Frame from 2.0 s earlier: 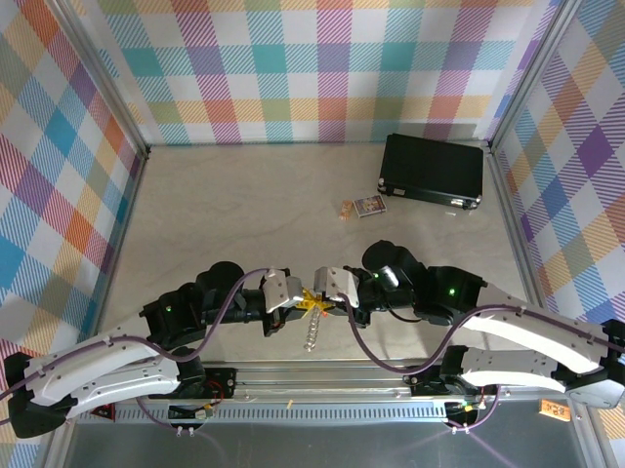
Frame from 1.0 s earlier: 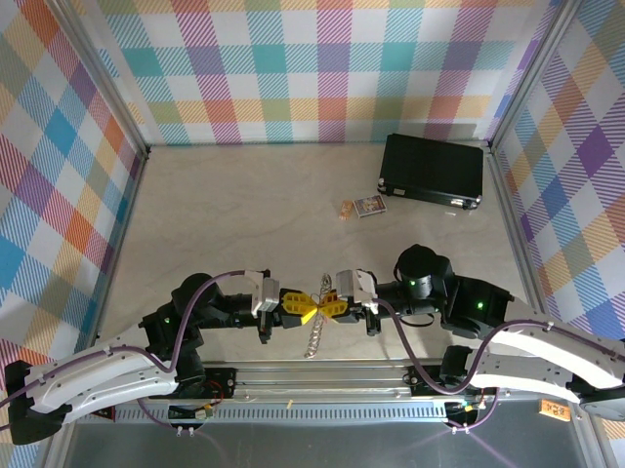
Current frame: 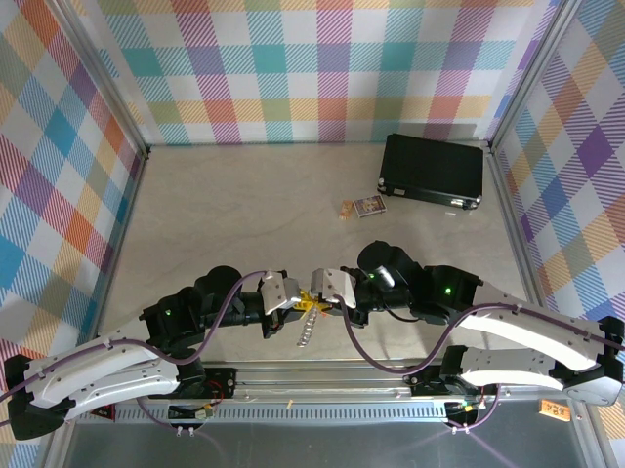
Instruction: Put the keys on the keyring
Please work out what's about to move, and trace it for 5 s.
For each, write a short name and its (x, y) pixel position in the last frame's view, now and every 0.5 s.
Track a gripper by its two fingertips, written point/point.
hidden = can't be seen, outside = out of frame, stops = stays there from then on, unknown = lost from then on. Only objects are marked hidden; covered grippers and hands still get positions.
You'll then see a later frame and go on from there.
robot's right gripper: (317, 304)/(317, 303) (317, 305)/(317, 301) (316, 308)/(316, 306) (316, 307)/(316, 307) (319, 307)/(319, 307) (318, 307)/(318, 302) (319, 314)/(319, 312) (326, 321)/(325, 306) (318, 322)/(317, 307) (316, 316)/(316, 310) (315, 309)/(315, 308)

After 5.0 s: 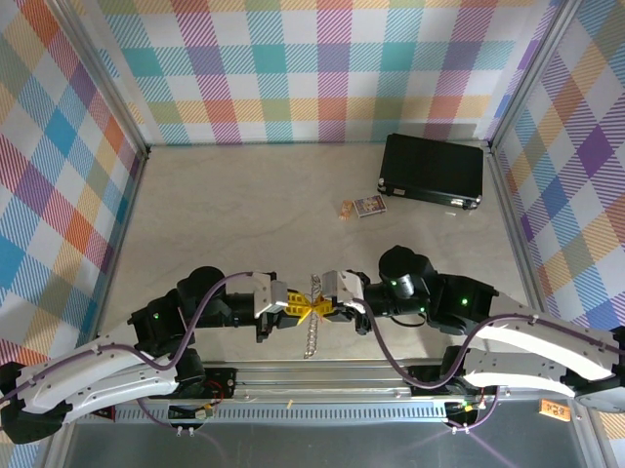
robot's right gripper: (315, 309)/(315, 308) (313, 306)/(313, 305) (312, 308)/(312, 305) (315, 311)/(315, 307) (320, 319)/(319, 309) (321, 321)/(321, 305) (317, 318)/(317, 304) (315, 310)/(315, 310) stops

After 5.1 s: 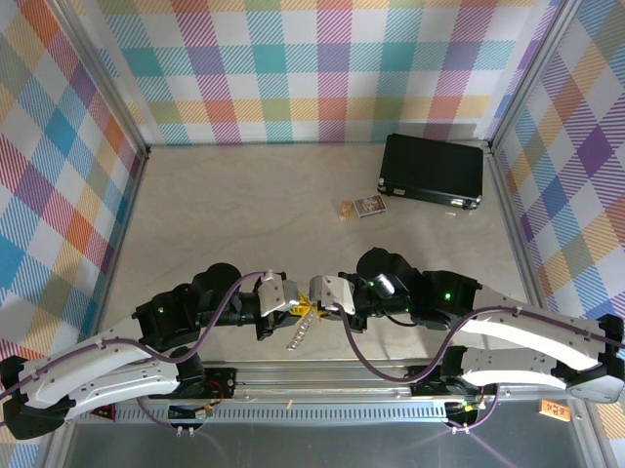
robot's right gripper: (315, 308)/(315, 308) (315, 309)/(315, 308) (316, 315)/(316, 304) (319, 314)/(319, 306) (323, 317)/(323, 303) (319, 314)/(319, 304) (316, 311)/(316, 310) (314, 312)/(314, 311) (312, 313)/(312, 312) (311, 314)/(311, 311) (318, 322)/(318, 309)

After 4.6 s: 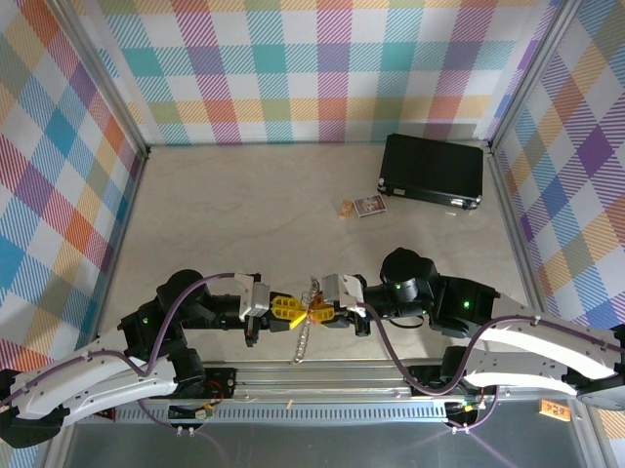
metal keyring holder with small rings: (308, 320) (308, 320) (308, 319) (308, 317) (307, 317) (308, 317) (312, 316) (312, 315) (312, 313) (313, 300) (319, 272)
red-headed key: (311, 317) (312, 317) (312, 317) (311, 316) (311, 314) (312, 312) (315, 311) (319, 307) (322, 301) (321, 287) (325, 263)
robot's left gripper: (306, 311)/(306, 312) (306, 309)/(306, 310) (305, 309)/(305, 310) (304, 308)/(304, 309) (304, 308)/(304, 309) (304, 306)/(304, 307) (309, 306)/(309, 307) (310, 306)/(310, 307) (309, 304)/(309, 305) (307, 292)/(309, 296) (289, 276)/(305, 299)
robot's right gripper: (311, 315)/(311, 309) (320, 324)/(320, 310) (317, 328)/(316, 313) (311, 330)/(310, 312) (308, 324)/(308, 314) (309, 316)/(309, 314) (314, 316)/(314, 314) (319, 312)/(319, 311) (321, 306)/(321, 305) (317, 292)/(318, 291) (327, 262)/(327, 262)

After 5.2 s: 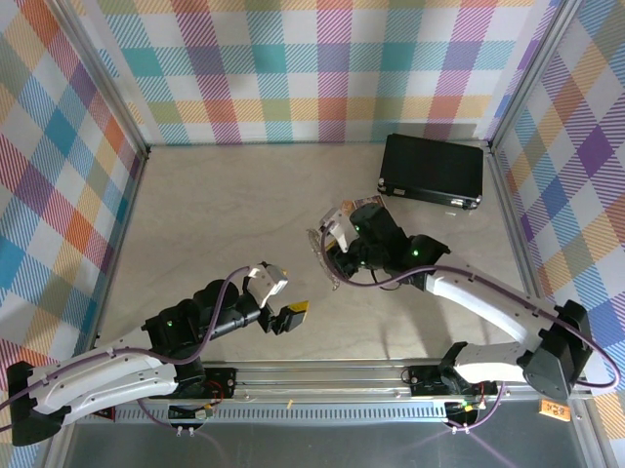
metal keyring holder with small rings: (323, 258) (311, 243) (300, 241) (293, 243) (301, 260) (308, 277) (315, 290) stops
red-headed key: (329, 253) hidden hidden hidden hidden hidden (336, 304) stops
robot's left gripper: (285, 273)/(306, 301) (285, 271)/(311, 299) (282, 270)/(309, 297) (282, 268)/(309, 295) (282, 268)/(309, 295) (281, 267)/(309, 294) (279, 262)/(309, 286) (247, 245)/(283, 255) (202, 237)/(241, 235) (181, 251)/(217, 244) (179, 243)/(214, 235)
robot's right gripper: (325, 253)/(326, 252) (309, 235)/(310, 234) (293, 235)/(294, 235) (299, 248)/(299, 248) (314, 272)/(314, 271) (329, 295)/(331, 294) (341, 302)/(351, 298) (357, 278)/(388, 267) (403, 248)/(438, 249) (418, 249)/(454, 251) (416, 236)/(451, 236)

